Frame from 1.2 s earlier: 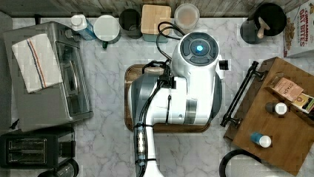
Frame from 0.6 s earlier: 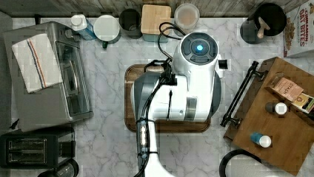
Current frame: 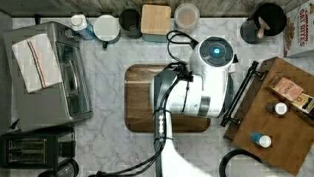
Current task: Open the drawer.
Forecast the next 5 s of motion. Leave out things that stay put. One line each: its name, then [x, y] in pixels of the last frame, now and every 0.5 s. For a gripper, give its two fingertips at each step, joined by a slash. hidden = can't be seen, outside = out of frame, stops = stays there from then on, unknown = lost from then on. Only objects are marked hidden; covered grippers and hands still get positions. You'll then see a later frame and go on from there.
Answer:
wooden drawer with black handle: [243, 98] [243, 98] [243, 98] [243, 98] [243, 98] [243, 98] [243, 98] [243, 98] [243, 98] [243, 98] [237, 94]
gripper: [204, 85]/[184, 73] [228, 92]/[209, 81] [251, 93]/[233, 80] [257, 90]/[238, 78] [257, 88]/[237, 77] [255, 83]/[235, 72] [247, 88]/[229, 77] [245, 92]/[227, 82] [245, 89]/[227, 79] [244, 89]/[226, 79] [235, 84]/[219, 73]

